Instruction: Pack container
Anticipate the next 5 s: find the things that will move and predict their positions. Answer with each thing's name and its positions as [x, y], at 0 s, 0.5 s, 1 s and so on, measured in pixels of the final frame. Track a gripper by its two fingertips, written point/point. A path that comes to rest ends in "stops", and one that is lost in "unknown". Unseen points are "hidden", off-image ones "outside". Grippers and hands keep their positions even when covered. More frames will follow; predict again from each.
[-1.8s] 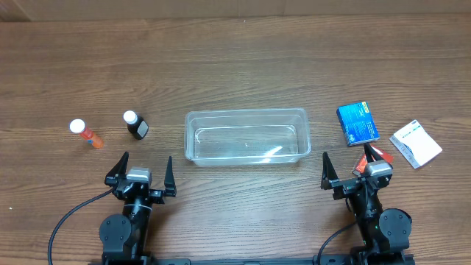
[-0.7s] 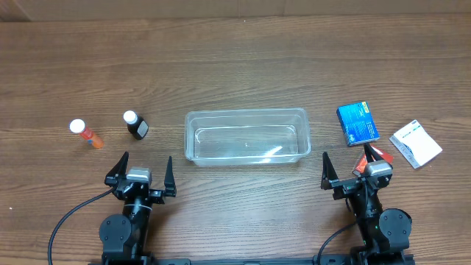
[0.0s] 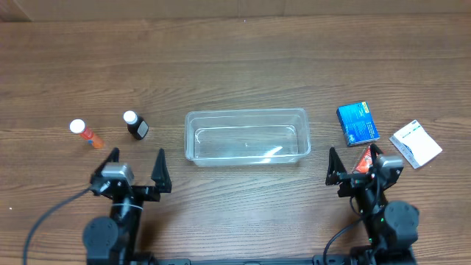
dark bottle with white cap: [136, 125] [136, 125] [136, 125] [136, 125] [141, 126] [147, 126] [184, 128] [208, 132] [205, 133] stops
robot's left gripper: [119, 149]/[161, 150] [117, 124]/[160, 118] [92, 105]/[131, 93] [129, 117]/[155, 115] [128, 123]/[144, 123] [131, 123]/[139, 123] [187, 117]/[197, 117] [206, 130]/[214, 128] [201, 130]/[208, 127] [192, 129]/[216, 126] [53, 131]/[91, 102]
robot's right gripper: [332, 149]/[370, 146] [326, 120]/[364, 123] [341, 121]/[378, 130] stops

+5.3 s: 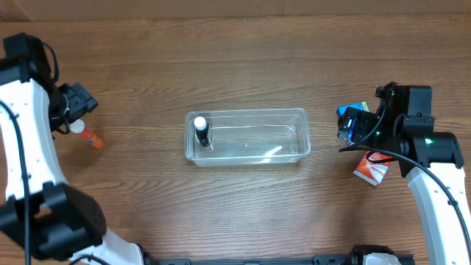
orange tube with white cap: [87, 134] [87, 134] [89, 134] hidden hidden hidden [194, 148] stops
robot's left gripper: [54, 138]/[88, 112] [76, 148]/[108, 127] [85, 140]/[98, 132] [101, 121]/[109, 117] [197, 148]/[205, 147] [197, 154]/[205, 153] [186, 154]/[211, 150] [161, 114]/[203, 109] [72, 110]/[111, 86] stops
robot's right gripper: [339, 121]/[376, 131] [339, 121]/[376, 131] [339, 121]/[376, 131] [339, 121]/[376, 131] [339, 121]/[375, 131] [339, 121]/[375, 131] [339, 121]/[375, 131] [339, 122]/[375, 131] [347, 101]/[387, 104] [341, 123]/[374, 121] [342, 125]/[367, 124]

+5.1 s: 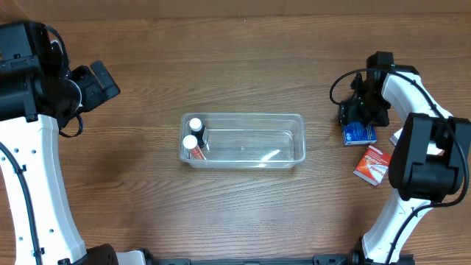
blue box: [358, 126] [300, 120] [286, 133] [277, 143] stops
white box: [416, 144] [416, 144] [416, 144] [416, 144] [416, 144] [416, 144] [416, 144] [414, 145] [411, 148] [404, 139] [393, 114]
robot's right gripper: [342, 125]/[368, 125] [287, 109]/[318, 109] [271, 135]/[297, 136] [268, 135]/[300, 135] [429, 93]/[467, 123] [446, 89]/outside [400, 135]/[433, 129] [401, 147]/[433, 139] [392, 157]/[422, 149] [392, 151]/[415, 149] [418, 110]/[438, 115]

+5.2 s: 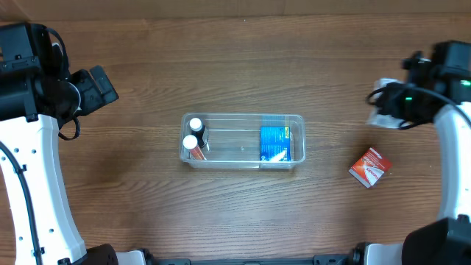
white box: [389, 104] [249, 127] [243, 142] [240, 143] [241, 143] [244, 144] stops
red and white box: [370, 167] [370, 167] [370, 167] [370, 167] [370, 167] [370, 167] [370, 167] [370, 166] [366, 160] [364, 157] [349, 151]
robot's right gripper: [375, 104]/[393, 108] [241, 128]/[258, 128] [233, 141]/[248, 143] [232, 139]/[245, 140] [242, 142]/[242, 142] [252, 140]/[258, 139] [372, 106]/[409, 131] [347, 152]/[375, 175] [344, 149]/[374, 169] [352, 142]/[383, 162] [350, 150]/[373, 165]

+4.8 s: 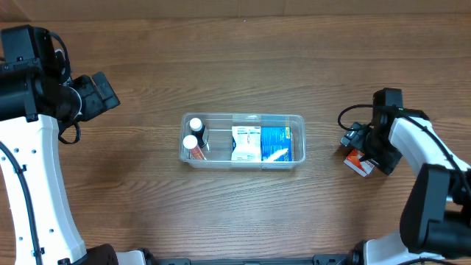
red and white box: [364, 157] [327, 143] [290, 129] [281, 131] [280, 135] stops
robot's left gripper: [71, 120]/[113, 98] [71, 120]/[113, 99] [71, 121]/[113, 99] [71, 121]/[113, 99] [110, 83]/[155, 78] [115, 149]/[161, 148] [115, 191]/[159, 186] [114, 192]/[158, 187] [114, 192]/[158, 187] [115, 192]/[158, 187] [113, 164]/[154, 160]
robot's right gripper: [349, 146]/[379, 166] [349, 157]/[370, 170] [281, 119]/[308, 121] [264, 136]/[297, 137] [327, 80]/[365, 90] [352, 138]/[393, 152] [354, 153]/[394, 167] [345, 155]/[382, 160] [331, 151]/[370, 146] stops

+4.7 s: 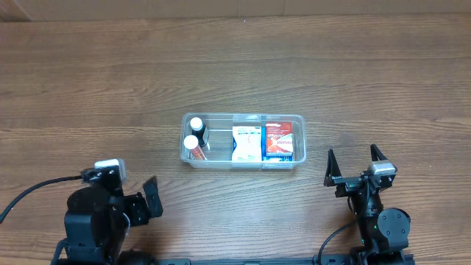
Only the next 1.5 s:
robot's left gripper: [111, 188]/[155, 181] [115, 154]/[157, 153] [120, 156]/[160, 155] [120, 156]/[160, 155]

